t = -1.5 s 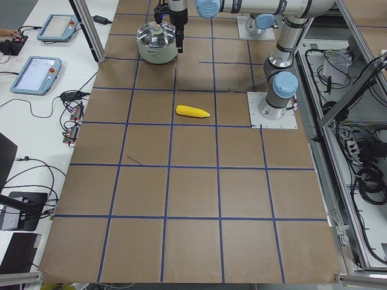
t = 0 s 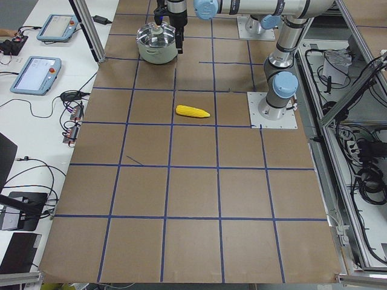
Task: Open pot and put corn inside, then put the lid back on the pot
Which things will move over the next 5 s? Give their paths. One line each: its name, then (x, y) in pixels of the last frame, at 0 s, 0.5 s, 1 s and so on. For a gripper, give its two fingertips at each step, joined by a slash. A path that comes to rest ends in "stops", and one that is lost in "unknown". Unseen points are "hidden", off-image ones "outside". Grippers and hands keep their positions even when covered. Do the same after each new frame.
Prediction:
yellow corn cob: (192, 112) (192, 112) (192, 112) (192, 112) (192, 112) (192, 112) (192, 112) (193, 112) (193, 112) (190, 108) (185, 102)
glass pot lid: (157, 34) (157, 34) (157, 34) (157, 33) (157, 27) (159, 21) (163, 16) (169, 12) (174, 8) (176, 6) (176, 4)
right gripper: (180, 54)/(180, 50) (180, 54)/(180, 49) (180, 53)/(180, 49) (180, 53)/(180, 49) (180, 52)/(180, 48) (178, 63)/(178, 58) (177, 77)/(177, 72) (179, 93)/(179, 88) (180, 110)/(181, 104) (178, 113)/(179, 107) (173, 105)/(174, 100)
left gripper: (158, 25)/(159, 21) (157, 27)/(157, 24) (155, 30)/(155, 27) (154, 31)/(155, 28) (155, 25)/(156, 22) (158, 19)/(159, 16) (162, 14)/(163, 11) (168, 10)/(168, 7) (173, 6)/(174, 3) outside outside

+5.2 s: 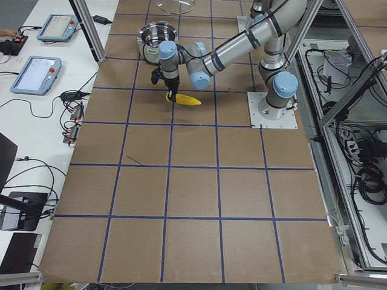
yellow corn cob: (183, 99) (172, 73) (161, 46) (155, 35) (154, 36) (156, 38) stops
glass pot lid: (175, 3) hidden hidden hidden hidden hidden hidden (160, 20) (159, 23) (157, 28) (156, 31)
right gripper: (172, 102)/(172, 98) (161, 75)/(161, 71) (150, 48)/(151, 45) (145, 37)/(145, 33) (144, 38)/(145, 34) (146, 43)/(146, 39) (148, 49)/(148, 44) (166, 49)/(166, 45) (175, 49)/(175, 44) stops
left gripper: outside outside outside outside outside outside outside (160, 18)/(161, 15) (158, 21)/(159, 18) (155, 26)/(156, 23) (154, 29)/(154, 26)

